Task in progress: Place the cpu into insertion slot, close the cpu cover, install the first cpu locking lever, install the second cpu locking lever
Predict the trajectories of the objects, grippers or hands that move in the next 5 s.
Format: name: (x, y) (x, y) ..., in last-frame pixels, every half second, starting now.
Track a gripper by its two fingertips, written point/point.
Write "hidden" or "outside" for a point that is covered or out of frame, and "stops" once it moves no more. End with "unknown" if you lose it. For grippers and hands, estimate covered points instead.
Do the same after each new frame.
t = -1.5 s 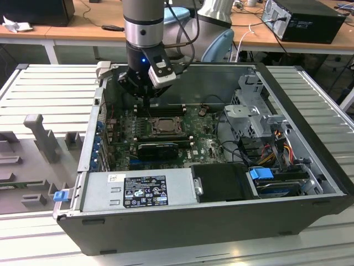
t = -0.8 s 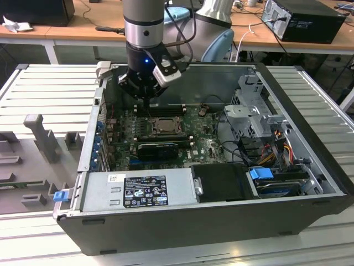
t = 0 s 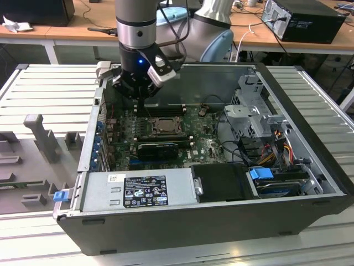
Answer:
first metal CPU locking lever: (149, 112) (149, 112) (149, 112) (149, 112) (149, 112) (150, 112) (155, 112) (163, 112) stops
gripper: (141, 110)/(141, 110) (138, 109)/(137, 110) (138, 107)/(138, 107) (139, 107)/(139, 107) (140, 107)/(140, 107) (143, 107)/(143, 107) (150, 107)/(150, 107) (160, 106)/(159, 107) (161, 106)/(161, 106) (162, 108)/(162, 108) (163, 110)/(163, 110)

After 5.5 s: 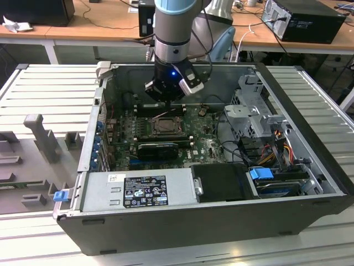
gripper: (166, 111)/(166, 111) (168, 112)/(168, 112) (169, 112)/(169, 112) (170, 113)/(170, 113) (170, 114)/(170, 114) (170, 115)/(170, 115) (170, 116)/(170, 116) (170, 117)/(170, 117) (171, 118)/(170, 118) (171, 117)/(170, 117) (171, 113)/(171, 113)

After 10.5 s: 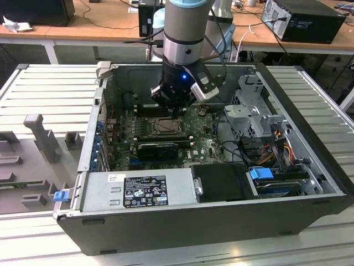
gripper: (174, 119)/(174, 119) (174, 124)/(174, 124) (174, 127)/(173, 127) (171, 129)/(171, 129) (169, 129)/(169, 129) (166, 129)/(165, 129) (163, 127)/(163, 127) (161, 130)/(161, 130) (159, 132)/(159, 132) (157, 132)/(157, 132) (154, 134)/(154, 134)

